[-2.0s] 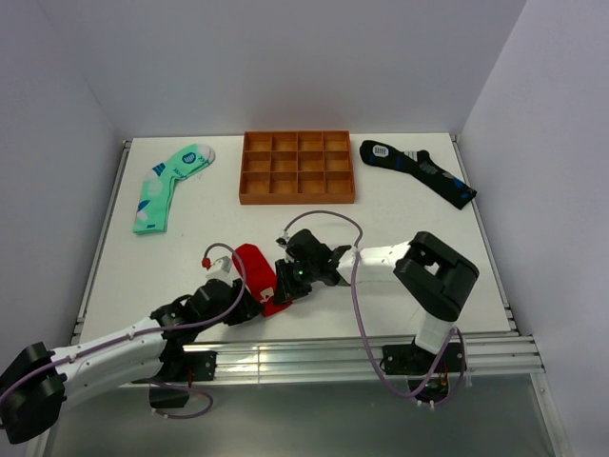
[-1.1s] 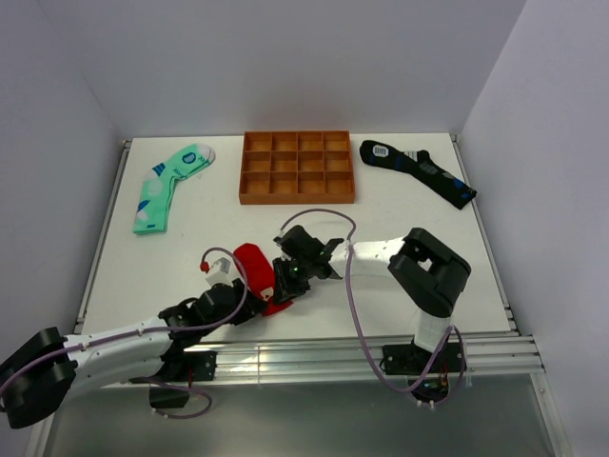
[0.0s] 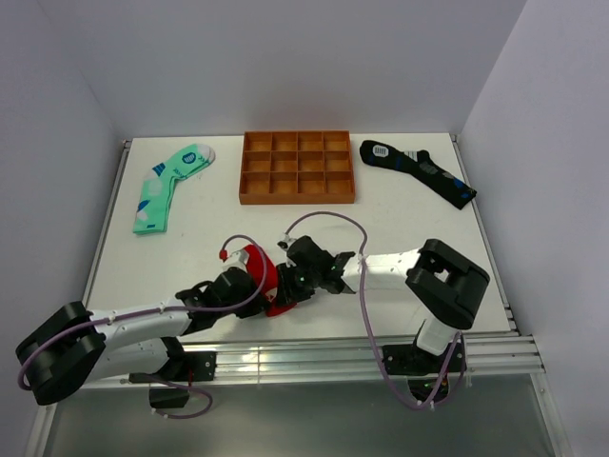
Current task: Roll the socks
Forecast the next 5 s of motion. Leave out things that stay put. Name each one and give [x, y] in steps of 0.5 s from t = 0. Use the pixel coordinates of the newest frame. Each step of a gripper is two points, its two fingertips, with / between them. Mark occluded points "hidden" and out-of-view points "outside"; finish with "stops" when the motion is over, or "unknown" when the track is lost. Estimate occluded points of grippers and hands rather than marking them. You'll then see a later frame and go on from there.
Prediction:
red sock: [265, 279] [267, 279] [272, 279] [276, 280] [277, 280] [278, 280] [279, 280] [281, 280] stops
robot's left gripper: [269, 304]/[269, 304] [263, 304]/[263, 304] [267, 306]/[267, 306] [269, 307]/[269, 307] [269, 307]/[269, 307] [269, 307]/[269, 307] [269, 307]/[269, 307] [265, 303]/[266, 302] [255, 295]/[260, 293] stops
robot's right gripper: [276, 303]/[283, 301] [284, 297]/[290, 293] [273, 303]/[279, 294] [275, 315]/[281, 305] [277, 317]/[284, 306] [278, 317]/[285, 306] [279, 312]/[282, 307] stops

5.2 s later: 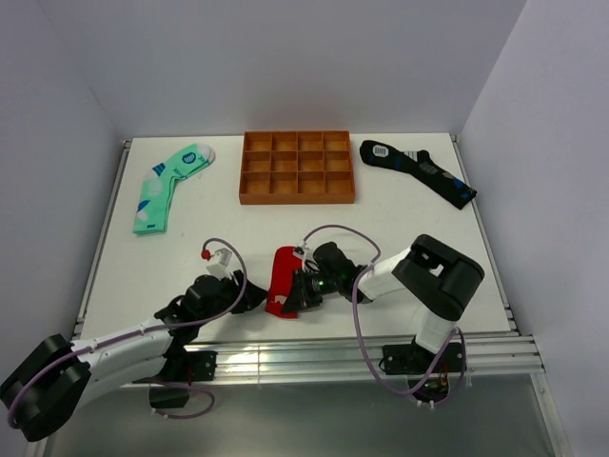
red sock: [285, 282] [286, 282] [288, 281] [290, 280] [290, 280] [290, 280] [291, 280] [292, 275] [296, 277] [298, 279] [301, 280]
robot's left gripper: [258, 293]/[267, 292] [265, 285]/[275, 284] [266, 289]/[276, 287] [266, 293]/[277, 291] [270, 300]/[280, 299] [273, 301]/[282, 300] [279, 301]/[279, 301] [283, 299]/[284, 299] [285, 301]/[286, 301] stops
robot's right gripper: [283, 311]/[285, 311] [284, 311]/[286, 311] [288, 310]/[289, 310] [291, 308]/[292, 308] [291, 308]/[292, 308] [292, 308]/[293, 308] [292, 307]/[293, 308] [292, 300]/[299, 300] [305, 286]/[314, 285] [297, 286]/[304, 281] [298, 304]/[304, 298]

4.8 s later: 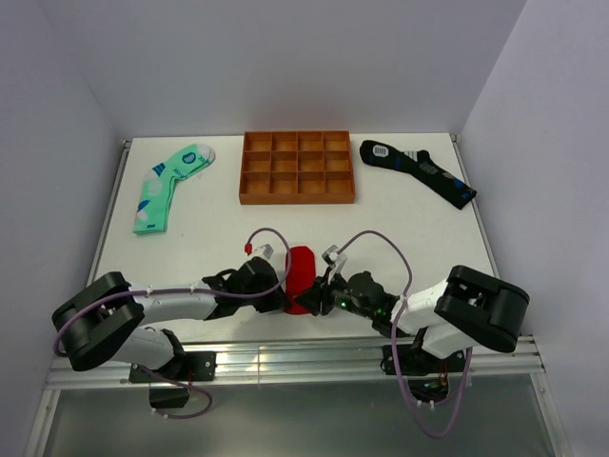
robot's left gripper: [288, 305]/[289, 304] [289, 304]/[289, 304] [288, 304]/[288, 304] [278, 305]/[285, 303] [271, 303]/[279, 301] [278, 296]/[285, 296] [279, 300]/[288, 300] [283, 305]/[292, 305] [285, 312]/[294, 308] [288, 315]/[295, 306] [295, 312]/[299, 304]
robot's right gripper: [293, 298]/[300, 292] [300, 309]/[306, 304] [301, 308]/[302, 307] [299, 308]/[301, 308] [298, 309]/[299, 309] [302, 308]/[303, 309] [308, 309]/[309, 309] stops

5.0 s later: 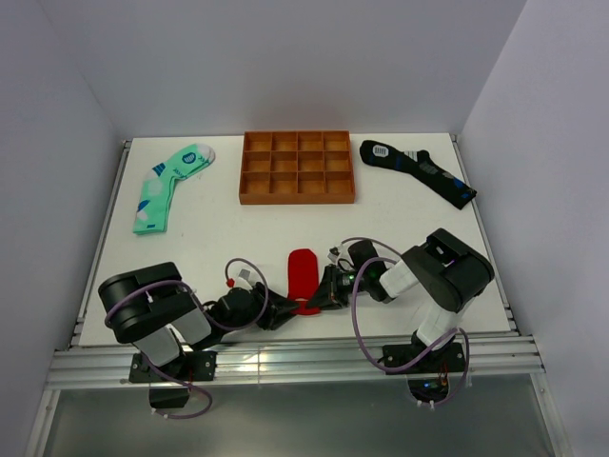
robot's left gripper: [295, 312]/[299, 304] [288, 311]/[292, 301] [289, 305]/[294, 297] [285, 295]/[290, 289] [275, 297]/[284, 292] [267, 299]/[279, 297] [272, 298]/[286, 300] [291, 292]/[302, 299] [285, 288]/[298, 299] [281, 297]/[295, 312] [287, 293]/[302, 312]

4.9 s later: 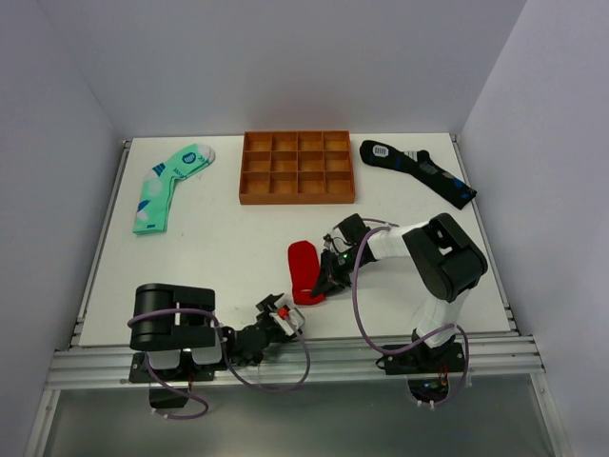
robot's left gripper: [285, 294]/[301, 313] [293, 293]/[307, 313] [300, 296]/[312, 316] [296, 294]/[308, 313] [296, 295]/[308, 313] [305, 284]/[318, 304] [311, 285]/[321, 304] [308, 290]/[318, 309] [308, 291]/[317, 305] [312, 294]/[316, 301] [315, 298]/[317, 302]

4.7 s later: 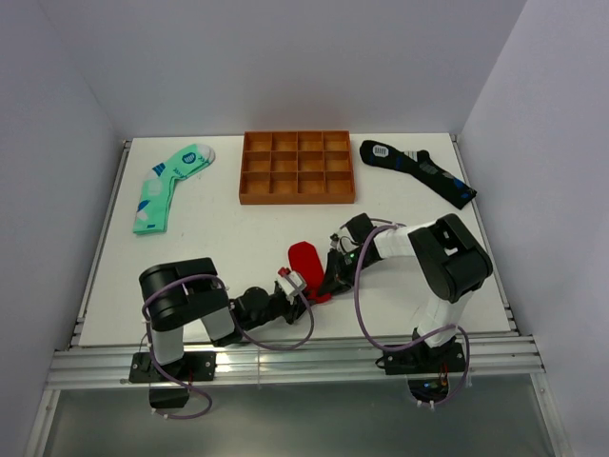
robot's left gripper: [313, 296]/[316, 300] [309, 298]/[314, 304] [298, 299]/[308, 309] [307, 291]/[316, 295] [294, 299]/[306, 299] [292, 301]/[305, 299] [293, 293]/[302, 290] [297, 289]/[299, 288] [295, 291]/[296, 291] stops
robot's right gripper: [320, 297]/[322, 298] [322, 299]/[323, 300] [322, 299]/[323, 299] [322, 299]/[323, 300] [318, 297]/[319, 298] [315, 295]/[316, 296] [315, 295]/[316, 296] [315, 295]/[316, 296] [312, 294]/[315, 296] [304, 290]/[314, 292] [319, 285]/[331, 288]

